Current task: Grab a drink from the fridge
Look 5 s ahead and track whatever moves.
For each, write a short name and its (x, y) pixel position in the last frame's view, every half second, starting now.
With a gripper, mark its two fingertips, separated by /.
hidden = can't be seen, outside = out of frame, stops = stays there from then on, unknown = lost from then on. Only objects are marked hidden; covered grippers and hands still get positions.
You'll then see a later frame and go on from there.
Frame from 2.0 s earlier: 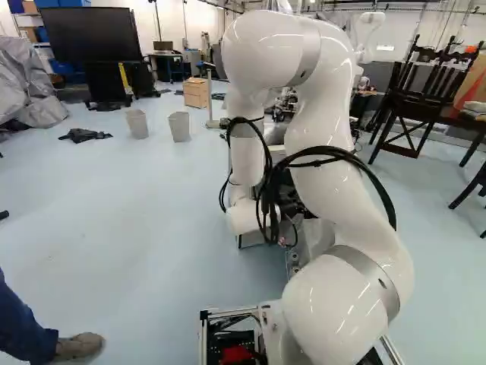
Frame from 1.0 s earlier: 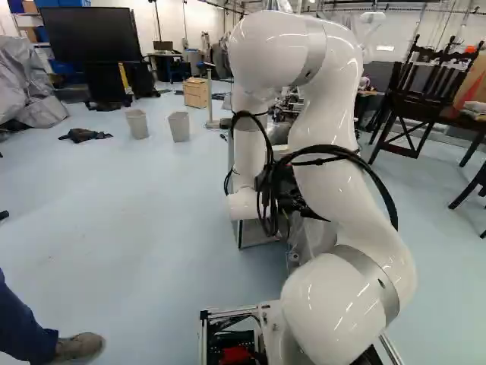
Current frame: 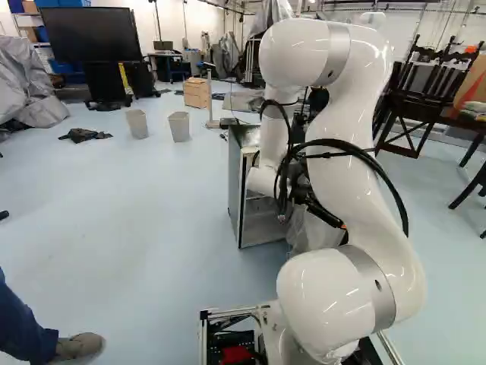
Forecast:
mini fridge door: (323, 230) (332, 225) (342, 221) (345, 220) (349, 218) (352, 217) stops
robot's right gripper: (342, 199)/(357, 225) (353, 199)/(362, 225) (359, 196)/(365, 221) (365, 192)/(369, 217) (370, 190)/(371, 215) (375, 188)/(373, 212) (370, 189)/(374, 214) (355, 181)/(373, 204) (340, 176)/(367, 195) (322, 178)/(353, 190) (320, 186)/(350, 197)

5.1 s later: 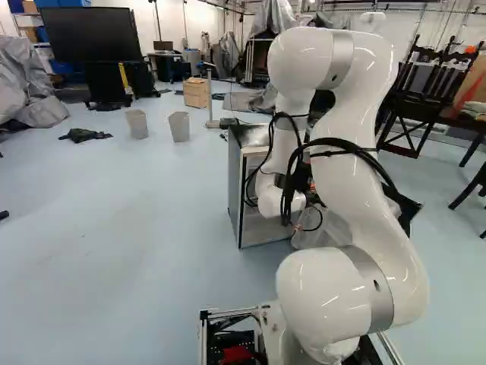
robot's right gripper: (320, 187)/(350, 198) (326, 194)/(355, 206) (327, 196)/(356, 208) (327, 194)/(356, 211) (328, 192)/(355, 213) (327, 191)/(353, 212) (328, 188)/(353, 211) (326, 185)/(351, 208) (321, 183)/(346, 204) (322, 182)/(347, 203) (329, 184)/(354, 206)

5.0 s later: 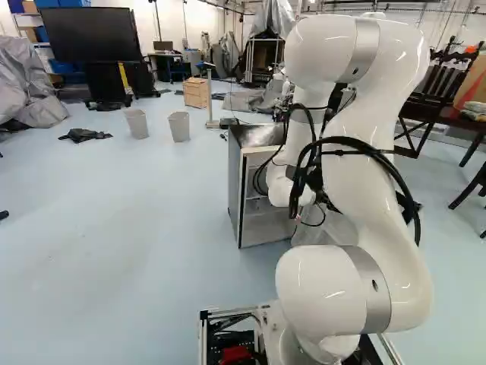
robot's right gripper: (329, 184)/(354, 206) (336, 186)/(361, 209) (338, 186)/(363, 209) (341, 186)/(366, 209) (344, 185)/(368, 209) (343, 186)/(369, 208) (343, 187)/(370, 207) stops

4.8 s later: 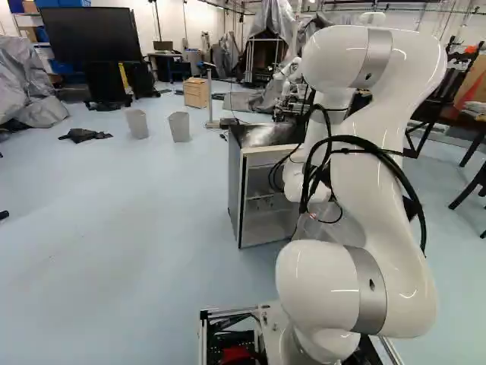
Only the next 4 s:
mini fridge door: (352, 216) (352, 216) (352, 216) (352, 216) (352, 216) (352, 216) (351, 217) (343, 221) (333, 227)
robot's right gripper: (343, 185)/(371, 204) (342, 186)/(371, 204) (341, 185)/(370, 203) (343, 186)/(371, 202) (353, 190)/(364, 197) (353, 190)/(364, 196) (350, 188)/(361, 194) (343, 185)/(354, 190) (333, 179)/(345, 184)

